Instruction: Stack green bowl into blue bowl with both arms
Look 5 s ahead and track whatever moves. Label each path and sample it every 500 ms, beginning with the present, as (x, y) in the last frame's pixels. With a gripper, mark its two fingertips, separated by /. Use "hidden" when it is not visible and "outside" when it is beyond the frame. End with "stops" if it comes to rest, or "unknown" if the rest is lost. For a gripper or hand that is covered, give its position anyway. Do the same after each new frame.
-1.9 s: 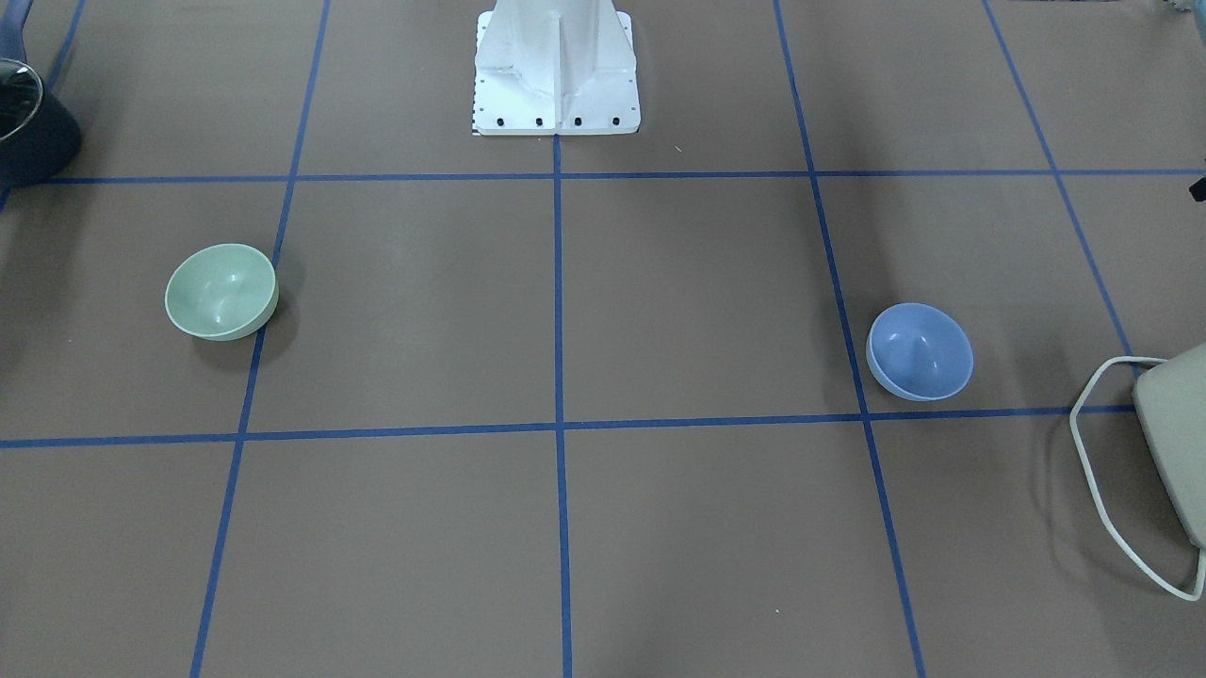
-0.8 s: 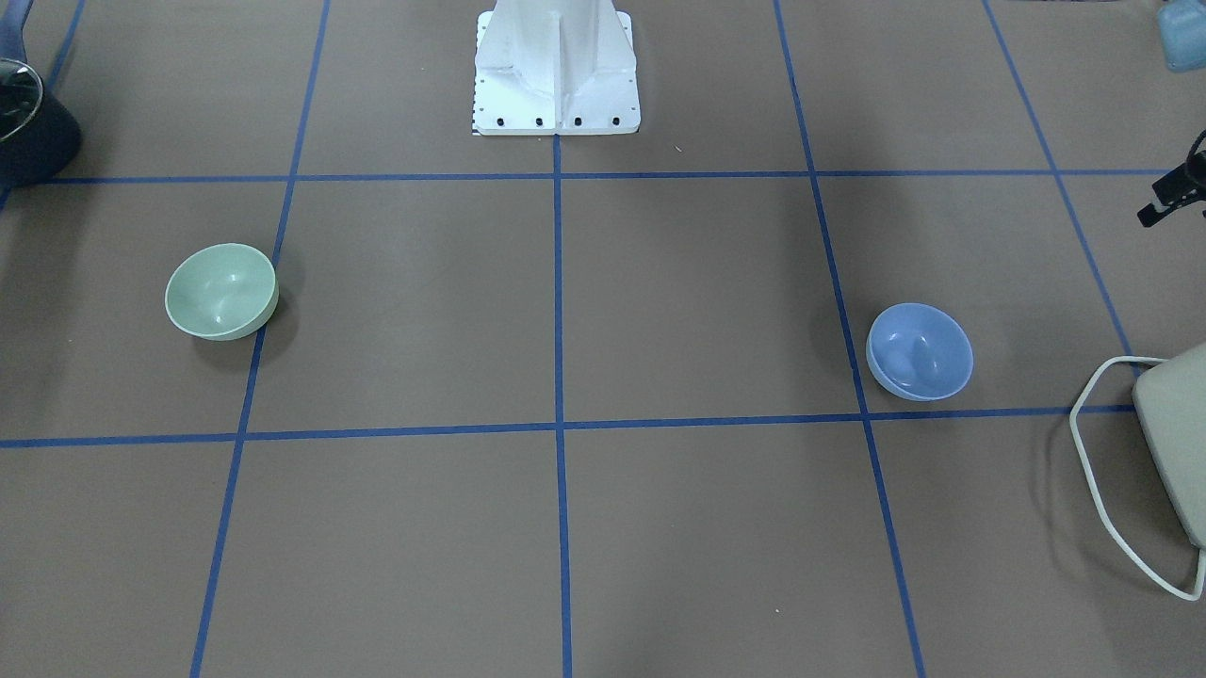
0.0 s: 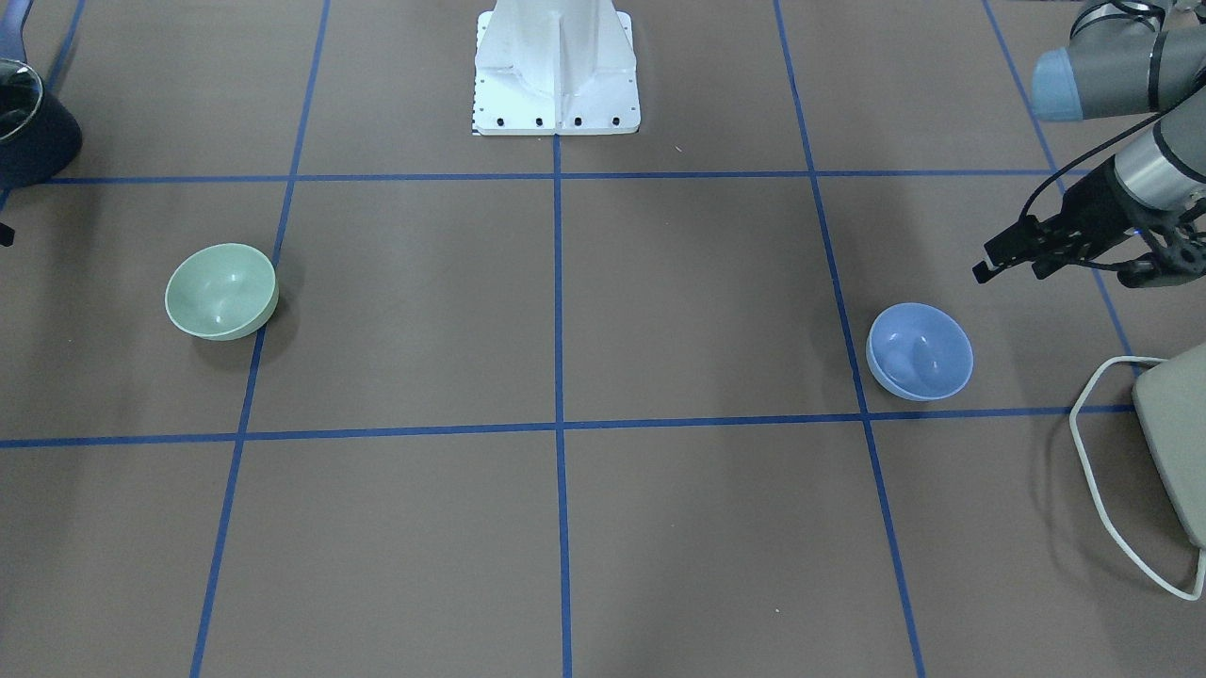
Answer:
robot's left gripper: (1035, 275)/(981, 277) (1018, 301)/(963, 304) (1020, 321)/(966, 324) (999, 327)/(950, 329) (985, 336)/(940, 338) (971, 342)/(938, 344) (968, 343)/(937, 345) (962, 345)/(941, 346) (950, 346)/(948, 346) (941, 344)/(939, 344) (938, 343)/(936, 343)
robot's right gripper: (6, 240)/outside (128, 273)/(57, 299) (192, 289)/(120, 315) (210, 299)/(145, 325) (227, 304)/(164, 329) (230, 304)/(167, 330) (232, 304)/(169, 330) (241, 304)/(179, 329) (236, 310)/(177, 336) (228, 311)/(190, 329) (218, 308)/(193, 320)

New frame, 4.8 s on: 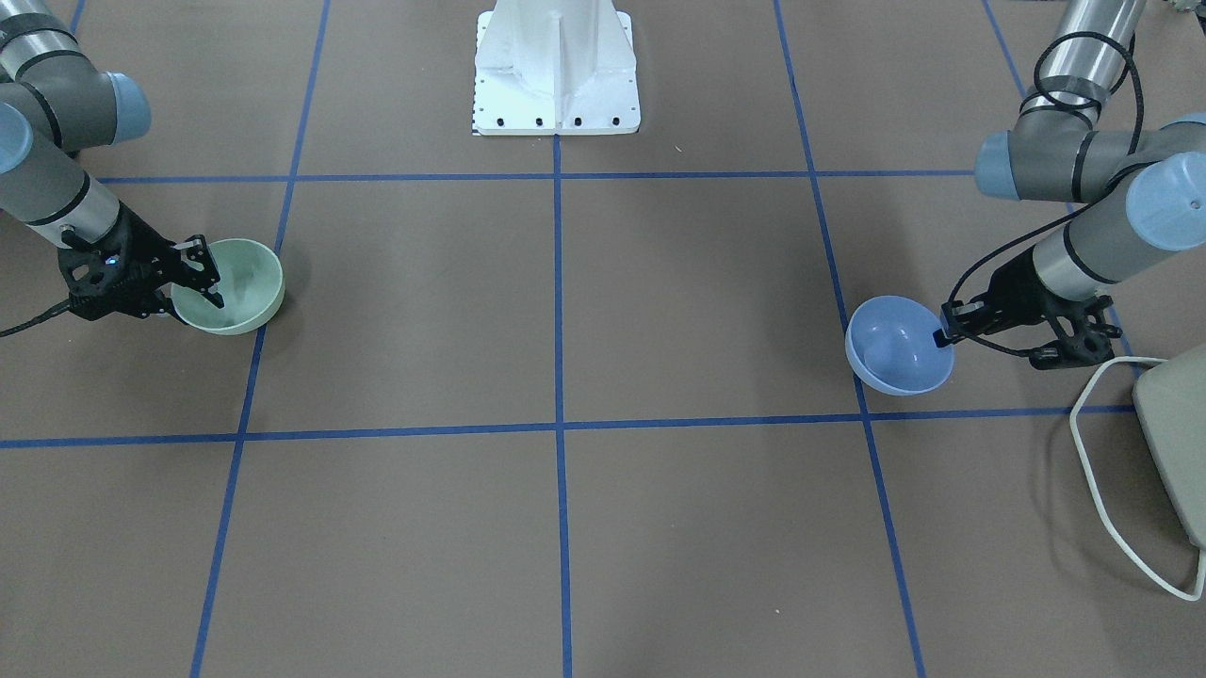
green bowl: (228, 286) (233, 285) (239, 283) (248, 286) (262, 292) (276, 298) (334, 297) (411, 285) (458, 277) (485, 270) (506, 276)
blue bowl: (899, 345) (897, 344) (896, 343) (855, 344) (780, 347) (705, 350) (639, 337) (599, 323) (577, 316) (568, 315) (565, 315)
robot's left gripper: (939, 343)/(937, 343) (938, 343)/(936, 343) (937, 342)/(935, 342) (925, 343)/(923, 343) (853, 346)/(851, 347) (748, 337)/(746, 338) (677, 320)/(674, 320) (637, 305)/(634, 305) (614, 299)/(612, 300) (608, 297)/(604, 298) (628, 295)/(590, 303)
robot's right gripper: (222, 305)/(190, 321) (212, 311)/(199, 318) (210, 312)/(203, 316) (203, 311)/(200, 313) (205, 318)/(202, 320) (229, 329)/(225, 331) (291, 326)/(287, 328) (368, 313)/(364, 314) (416, 304)/(411, 305) (442, 296)/(437, 297) (463, 304)/(458, 306)

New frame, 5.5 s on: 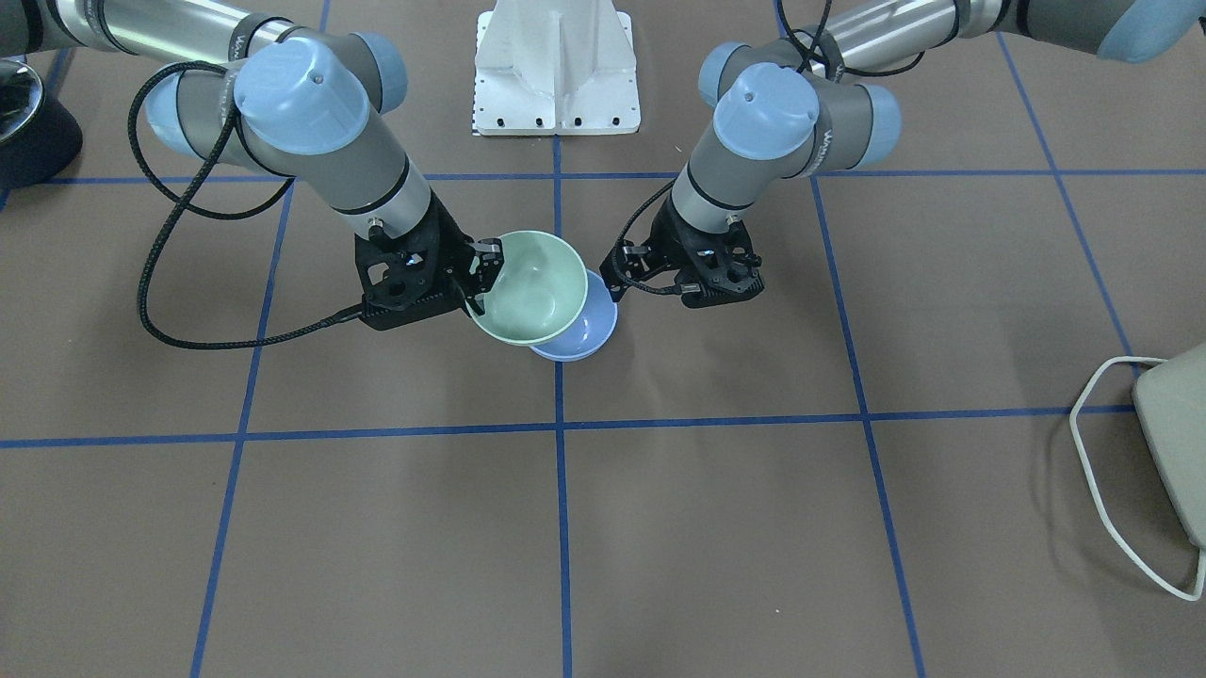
green bowl: (526, 288) (545, 288) (555, 289) (562, 292) (567, 297) (569, 303) stops
robot's left gripper: (675, 288)/(614, 295) (708, 298)/(647, 302) (713, 298)/(651, 302) (714, 299)/(653, 303) (718, 300)/(658, 304) (719, 300)/(659, 305) (719, 300)/(659, 305) (725, 301)/(664, 306) (807, 300)/(746, 300) (939, 292)/(876, 283) (1080, 274)/(1014, 259)
robot's right gripper: (480, 314)/(476, 315) (498, 314)/(493, 315) (511, 314)/(507, 316) (516, 316)/(512, 318) (522, 324)/(518, 325) (527, 328)/(521, 330) (542, 321)/(505, 334) (524, 316)/(456, 338) (407, 331)/(331, 351) (296, 310)/(216, 328) (112, 286)/(29, 296)

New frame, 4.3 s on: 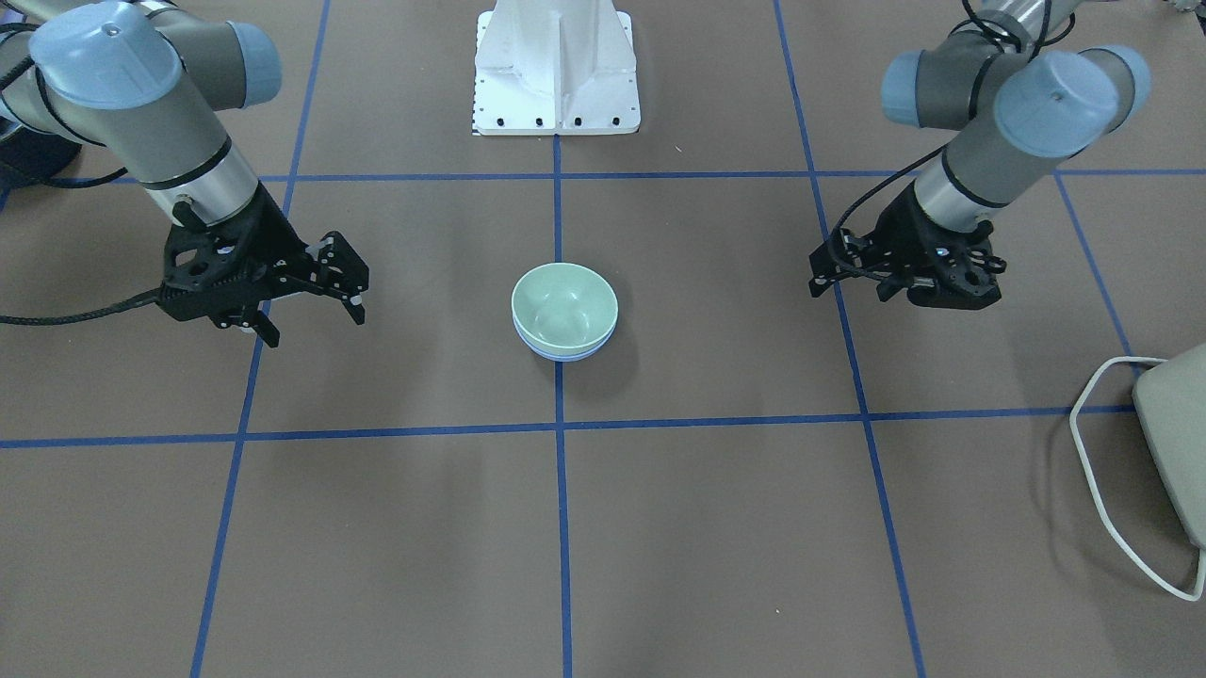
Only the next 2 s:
robot's left gripper: (874, 297)/(812, 292) (1014, 286)/(949, 273) (1135, 260)/(1070, 245) outside/(1171, 234) outside
robot's right gripper: (362, 325)/(283, 345) (205, 295)/(124, 308) (40, 274)/outside outside outside

